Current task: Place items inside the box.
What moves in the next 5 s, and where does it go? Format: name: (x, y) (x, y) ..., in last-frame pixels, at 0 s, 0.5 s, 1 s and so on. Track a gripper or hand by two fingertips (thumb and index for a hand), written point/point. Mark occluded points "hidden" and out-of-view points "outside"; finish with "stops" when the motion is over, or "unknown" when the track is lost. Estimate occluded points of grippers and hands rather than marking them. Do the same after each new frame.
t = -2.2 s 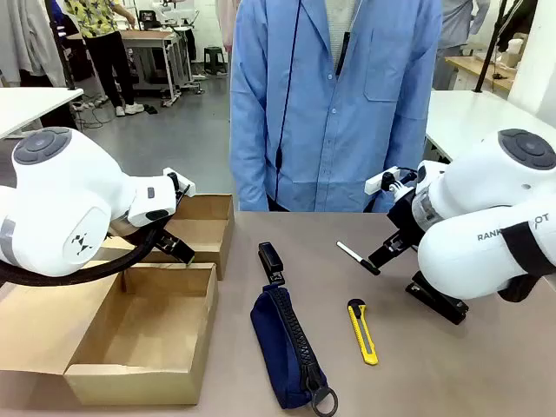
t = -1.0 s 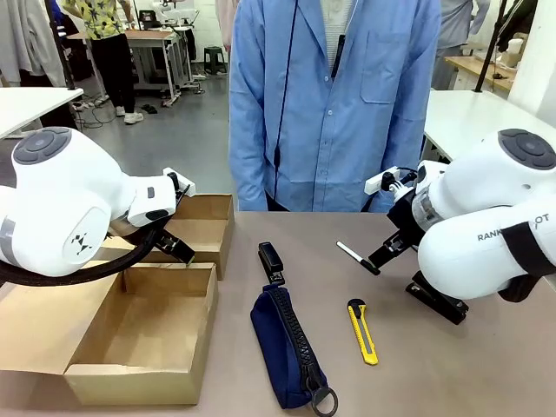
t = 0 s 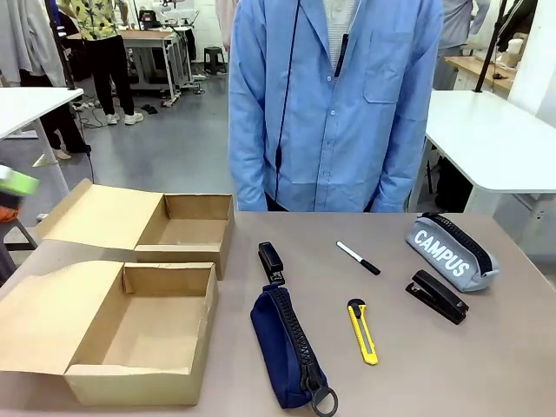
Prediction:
large black stapler: (437, 297) (437, 297) (437, 297) (437, 297) (437, 297) (425, 281) (368, 226) (253, 194) (191, 221) (182, 229) (182, 229)
hand on the left: outside outside outside outside outside outside (286, 194)/(282, 205) (251, 188)/(236, 195) (200, 220)/(182, 225) outside outside
hand on the right: outside outside outside (402, 216)/(412, 226) (427, 269)/(446, 287) (415, 285)/(431, 304) (359, 222)/(360, 235) (308, 166)/(300, 185) (354, 202)/(356, 214) outside outside
robot's left gripper: (31, 193)/(21, 206) outside outside outside stops
robot's right gripper: outside outside outside outside outside outside outside outside outside (529, 229)/(503, 231) (489, 214)/(465, 223)

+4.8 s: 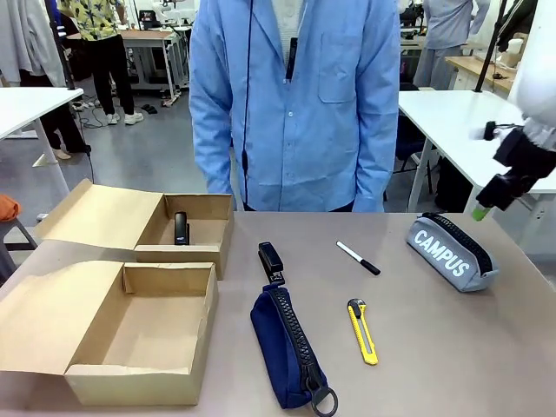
gray pencil case: (453, 252) (453, 252) (453, 252) (463, 249) (488, 242) (514, 236) (504, 231) (470, 229) (422, 240) (315, 309) (258, 331)
white marker with black cap: (358, 258) (358, 258) (358, 258) (358, 258) (358, 258) (358, 258) (318, 248) (253, 233) (201, 222) (204, 232) (209, 236)
hand on the left: outside outside outside outside outside (367, 258)/(381, 267) (327, 248)/(334, 257) (259, 231)/(257, 242) (205, 218)/(195, 229) (209, 217)/(193, 229) (234, 196)/(221, 211)
robot's right gripper: (501, 211)/(476, 218) (470, 229)/(447, 239) (456, 245)/(436, 253) (448, 249)/(444, 251) (453, 250)/(449, 251) (485, 241)/(483, 241) outside (548, 246)/(545, 244) (401, 226)/(399, 224) (270, 342)/(267, 340) (276, 322)/(272, 321)

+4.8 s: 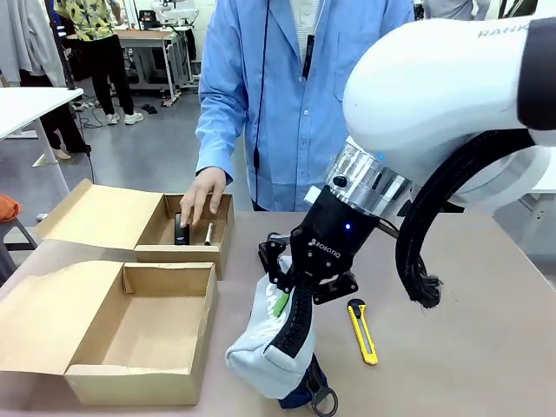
gray pencil case: (275, 330) (233, 332) (149, 317) (112, 318) (135, 315) (143, 323) stops
yellow utility knife: (362, 332) (362, 332) (362, 332) (362, 332) (362, 332) (362, 332) (362, 332) (362, 332) (362, 332) (357, 270) (328, 211)
hand on the left: (214, 212)/(195, 225) (263, 173)/(260, 190) outside outside outside outside outside outside (249, 208)/(244, 218) (259, 208)/(251, 217) (303, 190)/(301, 211)
hand on the right: outside outside outside outside outside outside outside outside (346, 308)/(354, 328) (349, 249)/(356, 265) (325, 191)/(325, 203)
robot's right gripper: (278, 318)/(275, 316) (238, 311)/(235, 310) (158, 292)/(154, 291) (126, 299)/(122, 299) (147, 301)/(144, 300) (151, 321)/(149, 321) (165, 316)/(124, 312) (161, 312)/(112, 305) (162, 311)/(107, 305) (163, 311)/(108, 305) (176, 327)/(115, 329)

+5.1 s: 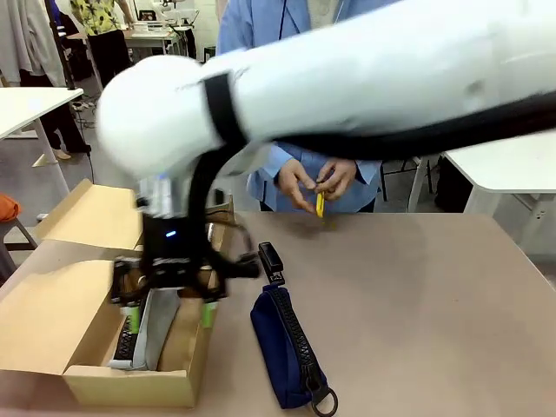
yellow utility knife: (321, 200) (256, 214) (191, 227) (166, 235) stops
hand on the left: (314, 186)/(314, 210) (258, 196)/(248, 215) (202, 206)/(183, 219) (218, 189)/(209, 201) outside outside outside outside (267, 200)/(262, 211) (280, 216)/(278, 233) (310, 304)/(309, 332)
robot's right gripper: (197, 327)/(133, 330) (379, 307)/(320, 292) (388, 315)/(336, 290) (479, 250)/(470, 192) outside outside outside outside (458, 209)/(452, 154) (401, 218)/(372, 181) outside

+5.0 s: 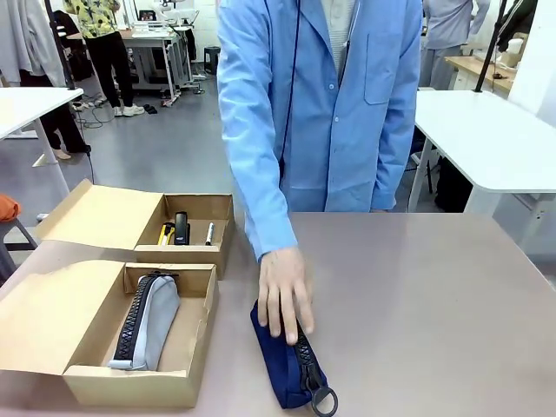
navy blue pencil case: (290, 347) (295, 329) (216, 207) (205, 215) (196, 223) stops
small black stapler: hidden hidden (271, 264) (271, 264) (271, 264) (271, 264) (271, 264) (271, 264) (271, 263) (270, 259) (283, 247)
hand on the left: (310, 304)/(309, 332) (296, 300)/(301, 316) (213, 173)/(201, 182) (203, 195)/(193, 206) (201, 207)/(192, 219) (226, 180)/(220, 191) outside outside outside outside outside
robot's right gripper: outside outside (553, 223)/outside (387, 227)/(354, 189) (318, 257)/(274, 240) (306, 254)/(264, 246) (290, 255)/(253, 254) (282, 263)/(252, 264) (269, 270)/(264, 270) (273, 268)/(263, 269) (273, 256)/(273, 256)

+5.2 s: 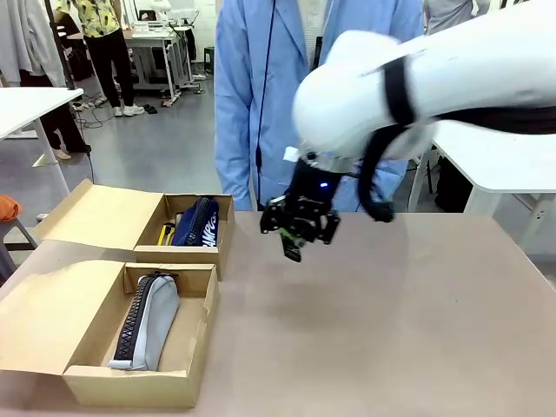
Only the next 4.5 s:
small black stapler: (292, 240) (349, 301) (299, 296) (289, 271) (399, 227) (421, 211) (391, 214) (361, 217) (347, 220) (222, 267)
cardboard box with hinged lid: (156, 229) (156, 229) (157, 228) (165, 221) (182, 224) (184, 230) stops
hand on the left: outside (238, 203)/(229, 215) (170, 170)/(159, 188) (153, 147)/(149, 172) (206, 161)/(197, 172) outside outside outside outside outside
hand on the right: outside (298, 190)/(300, 203) (134, 193)/(122, 215) (112, 188)/(99, 225) (183, 198)/(176, 222) outside outside outside outside outside
robot's right gripper: (290, 253)/(290, 253) (344, 315)/(344, 315) (280, 311)/(280, 311) (268, 283)/(268, 283) (379, 235)/(379, 235) (413, 225)/(413, 225) (400, 231)/(400, 231) (344, 232)/(344, 232) (350, 228)/(350, 228) (220, 281)/(220, 281)

